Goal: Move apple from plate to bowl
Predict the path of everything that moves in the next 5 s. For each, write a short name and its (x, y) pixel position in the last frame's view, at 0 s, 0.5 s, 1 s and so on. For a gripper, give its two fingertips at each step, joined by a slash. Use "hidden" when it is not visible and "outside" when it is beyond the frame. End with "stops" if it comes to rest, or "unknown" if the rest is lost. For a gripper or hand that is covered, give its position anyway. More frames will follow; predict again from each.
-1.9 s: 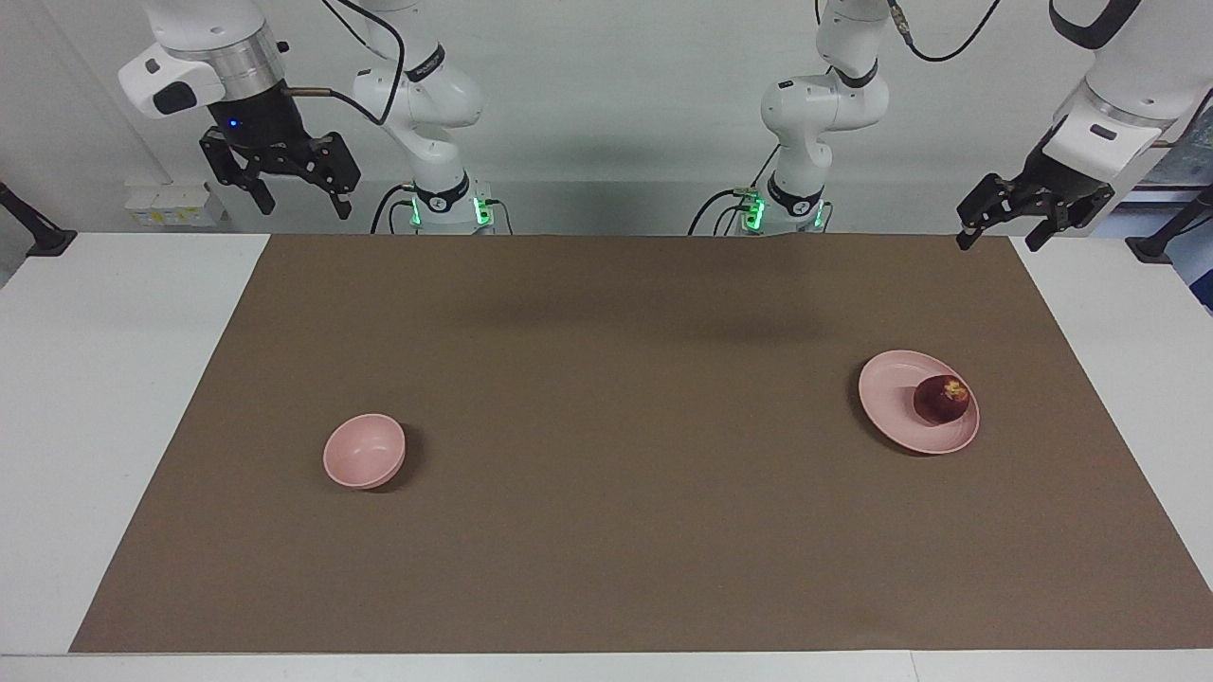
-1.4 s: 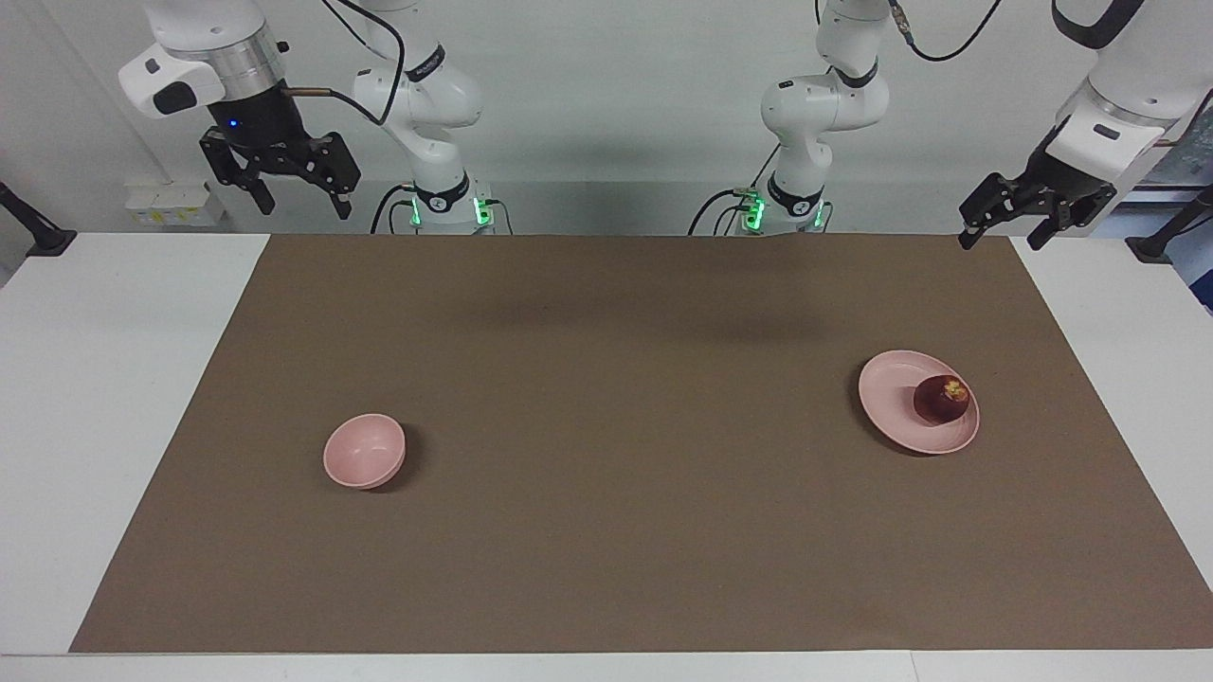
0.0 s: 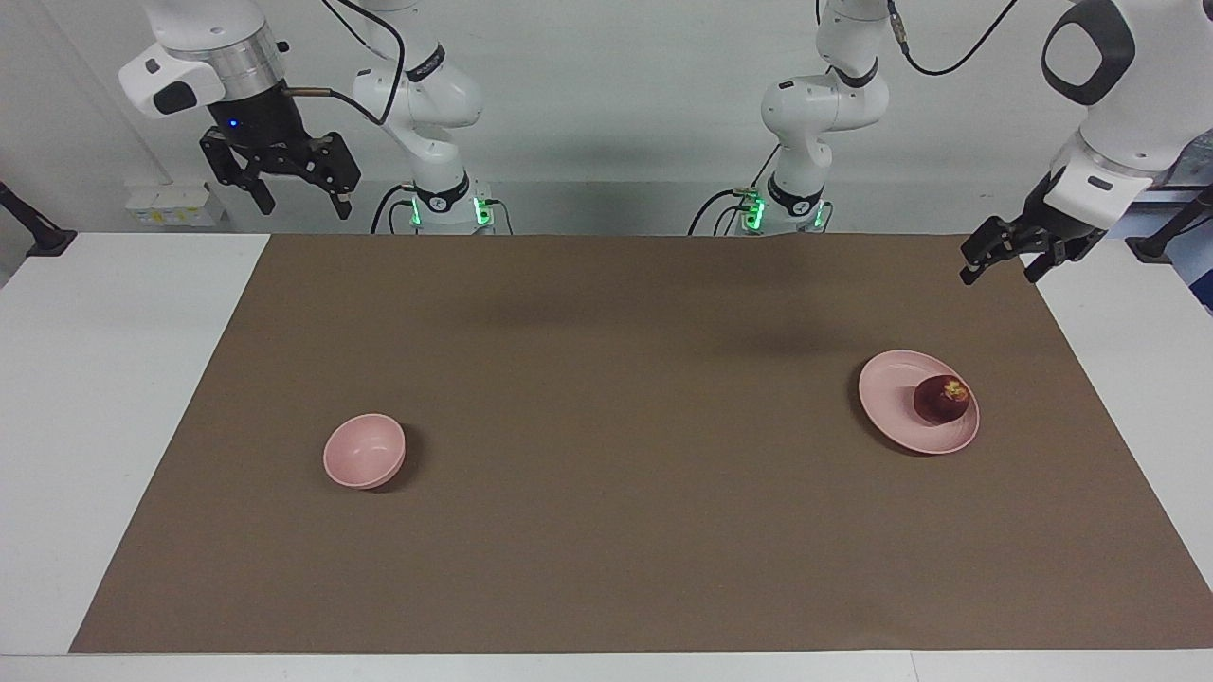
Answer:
red apple: (942, 398) (942, 398) (942, 398) (942, 398) (941, 399) (940, 400) (942, 403) (937, 404) (930, 405) (923, 401) (898, 382)
robot's left gripper: (969, 282)/(1029, 279) (959, 334)/(1014, 331) (938, 383)/(988, 380) (920, 398)/(968, 394) (916, 400)/(960, 397) (916, 403)/(955, 401) (918, 405)/(956, 402) (917, 407)/(956, 405) (907, 403)/(947, 403) (899, 404)/(939, 405) (884, 375)/(922, 374)

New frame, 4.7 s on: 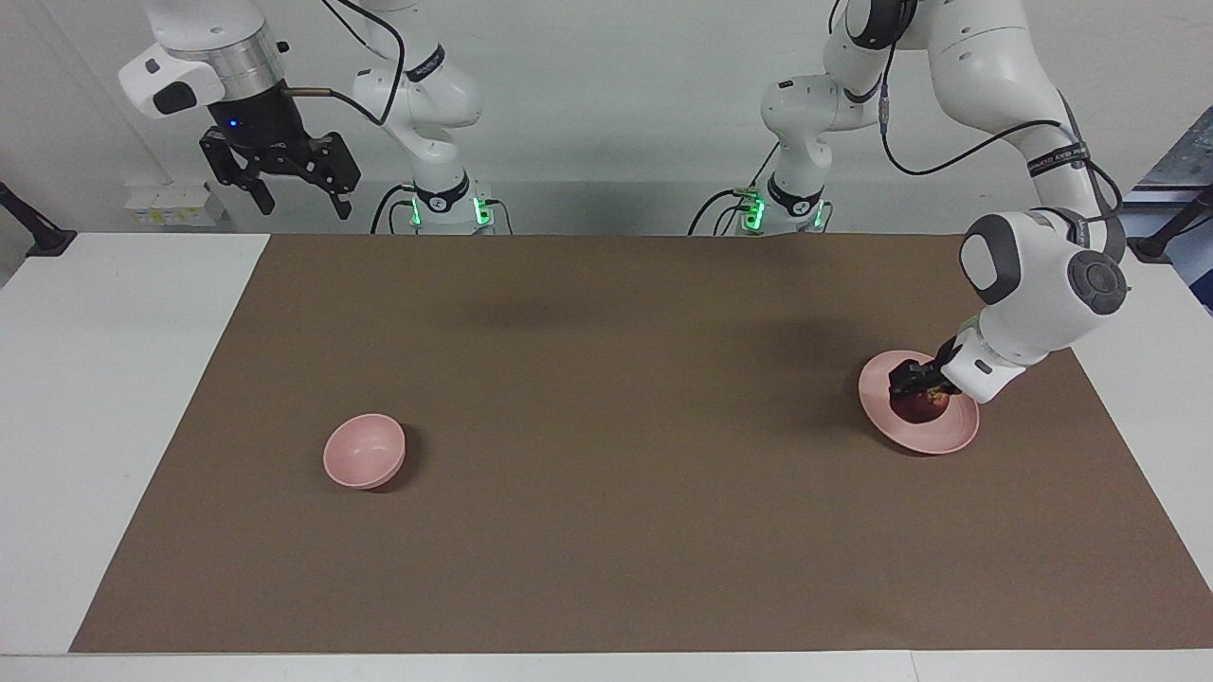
red apple: (919, 398) (887, 375) (849, 356) (792, 340) (741, 316) (662, 286) (592, 255) (559, 237) (535, 219) (519, 216) (513, 215)
robot's left gripper: (895, 396)/(936, 397) (877, 369)/(914, 365) (830, 358)/(857, 347) (778, 352)/(792, 327) (732, 330)/(743, 297) (647, 294)/(661, 261) (570, 262)/(588, 230) (544, 249)/(563, 217) (520, 228)/(541, 197) (503, 226)/(523, 194) (498, 220)/(518, 189)
robot's right gripper: (272, 209)/(343, 214) (272, 209)/(343, 214) (272, 209)/(343, 214) (272, 209)/(343, 214) (263, 208)/(334, 214) (330, 224)/(393, 215) (426, 233)/(479, 209) (465, 230)/(508, 193) (487, 243)/(525, 200) (503, 240)/(538, 197) (505, 237)/(536, 200)

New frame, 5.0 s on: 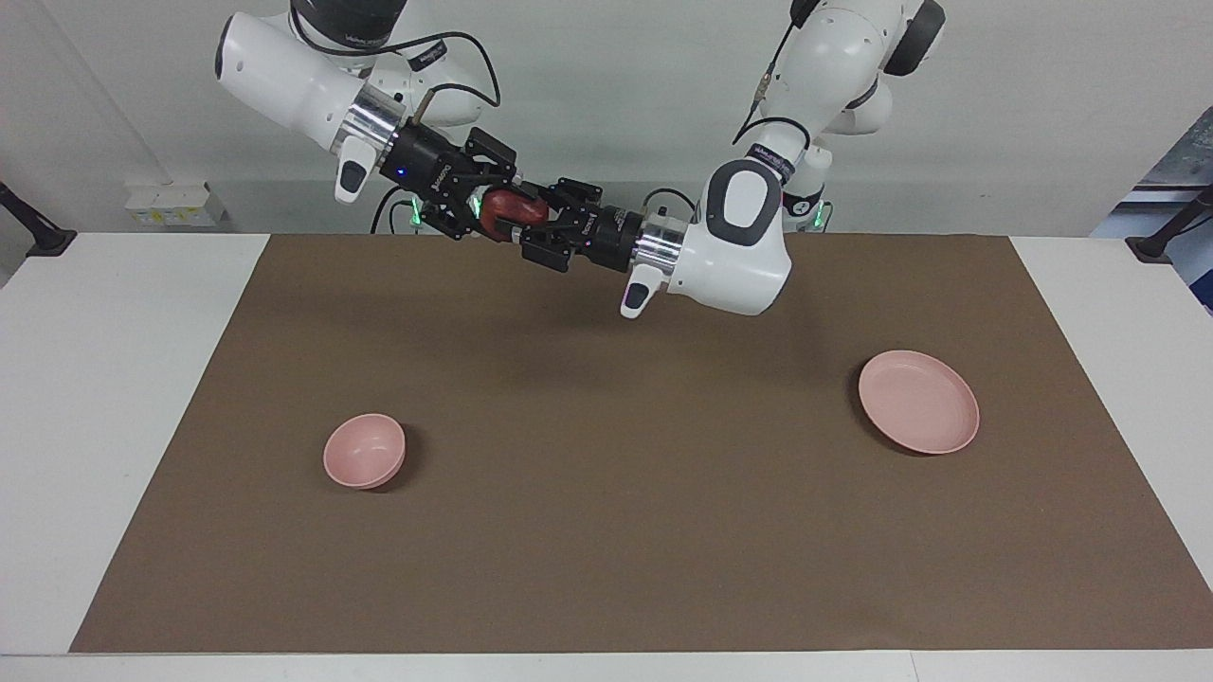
red apple: (514, 214) (494, 225) (448, 254) (398, 285) (354, 316) (320, 368) (303, 398) (315, 397) (328, 408) (345, 437) (349, 445)
robot's left gripper: (498, 220)/(518, 189) (497, 237)/(521, 197) (520, 274)/(547, 241) (549, 324)/(578, 297) (596, 358)/(625, 331) (638, 379)/(676, 362) (679, 395)/(729, 391) (748, 410)/(805, 418) (823, 372)/(885, 380) (857, 340)/(923, 344) (925, 347)/(989, 343)
robot's right gripper: (505, 237)/(536, 200) (486, 250)/(516, 216) (441, 275)/(476, 247) (385, 300)/(427, 283) (326, 324)/(379, 319) (267, 365)/(328, 366) (268, 406)/(331, 407) (283, 391)/(344, 395) (306, 410)/(363, 418) (320, 432)/(370, 444) (323, 439)/(372, 452)

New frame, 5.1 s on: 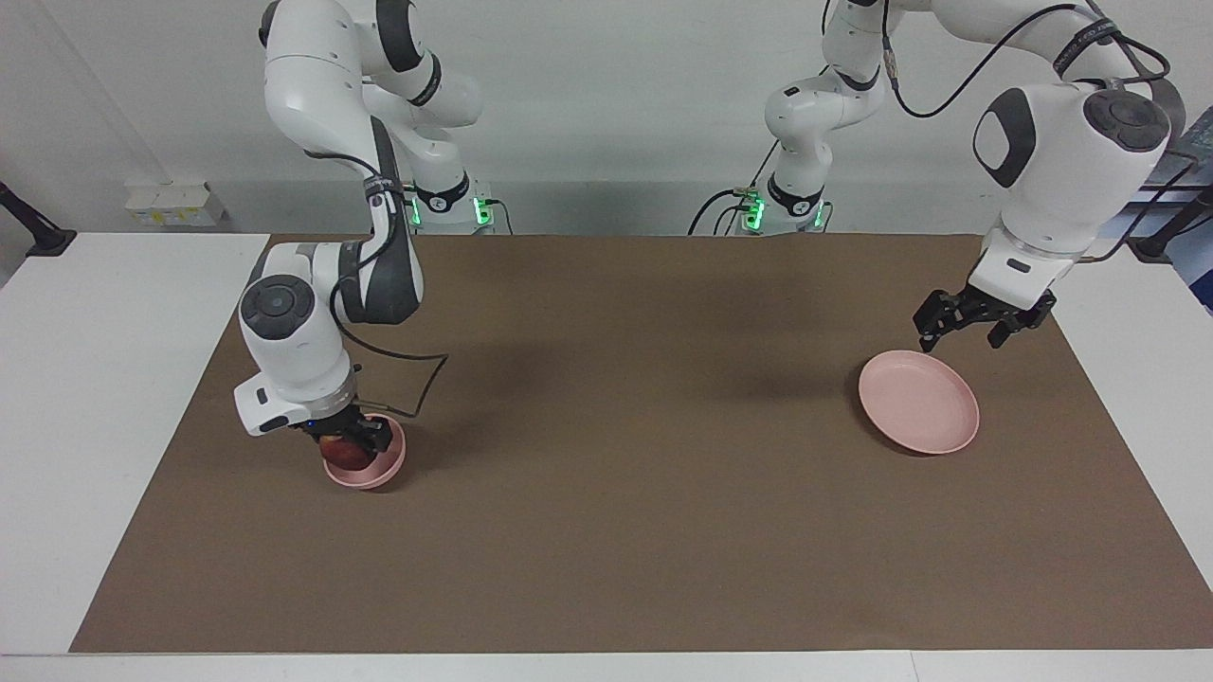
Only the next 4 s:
robot's left gripper: (930, 347)/(993, 343) (918, 346)/(983, 343) (946, 304)/(1016, 303) (933, 244)/(1002, 243) (926, 241)/(991, 244) (929, 238)/(995, 242) (932, 238)/(998, 242) (933, 238)/(998, 242) (927, 230)/(991, 234)
robot's right gripper: (324, 440)/(372, 453) (328, 441)/(379, 455) (322, 440)/(377, 455) (279, 418)/(339, 436) (260, 336)/(324, 354) (268, 265)/(336, 276) (268, 240)/(336, 251) (270, 240)/(338, 251) (274, 231)/(342, 239)

